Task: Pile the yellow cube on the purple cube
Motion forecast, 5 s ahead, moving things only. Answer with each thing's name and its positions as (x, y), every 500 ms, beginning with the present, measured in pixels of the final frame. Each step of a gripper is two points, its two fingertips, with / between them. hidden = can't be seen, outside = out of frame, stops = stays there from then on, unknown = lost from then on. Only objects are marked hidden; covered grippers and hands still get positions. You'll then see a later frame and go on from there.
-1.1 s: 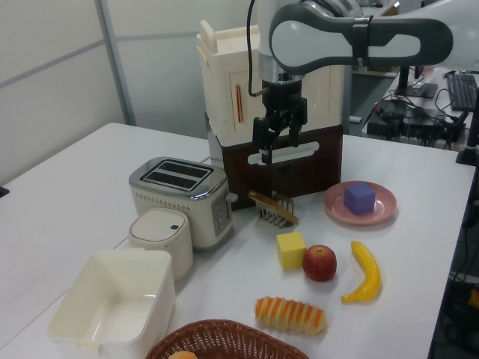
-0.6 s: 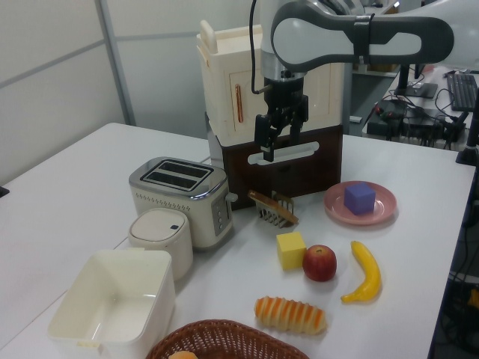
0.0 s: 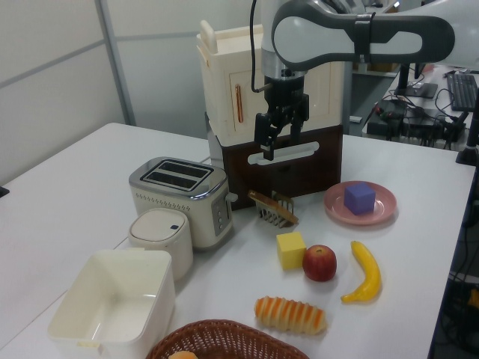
yellow cube: (292, 251) (292, 251) (292, 251) (292, 251) (292, 251) (292, 251) (292, 251) (292, 251) (293, 250) (296, 237) (312, 197)
gripper: (294, 142)/(270, 158) (294, 143)/(269, 159) (291, 159)/(267, 176) (303, 191)/(270, 202) (316, 203)/(281, 210) (310, 221)/(276, 230) (310, 227)/(278, 238) (309, 232)/(277, 244) (308, 236)/(280, 247) (304, 238)/(285, 246) (323, 178)/(304, 184)

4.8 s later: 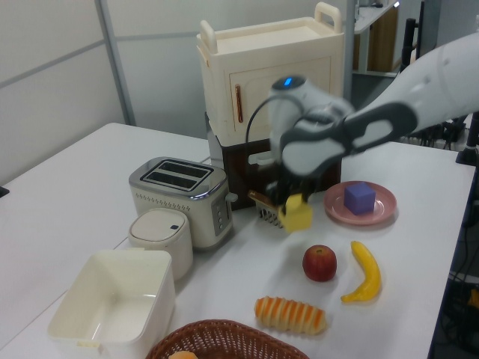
yellow cube: (295, 213) (347, 166) (367, 158) (364, 167) (363, 171) (363, 176) (362, 177) (361, 181) stops
gripper: (306, 203)/(287, 209) (358, 150)/(339, 157) (382, 148)/(365, 155) (371, 160)/(354, 166) (371, 163)/(354, 170) (371, 168)/(354, 174) (371, 170)/(354, 176) (376, 165)/(348, 176) (373, 157)/(345, 168) (338, 112)/(309, 124) (296, 136)/(265, 149)

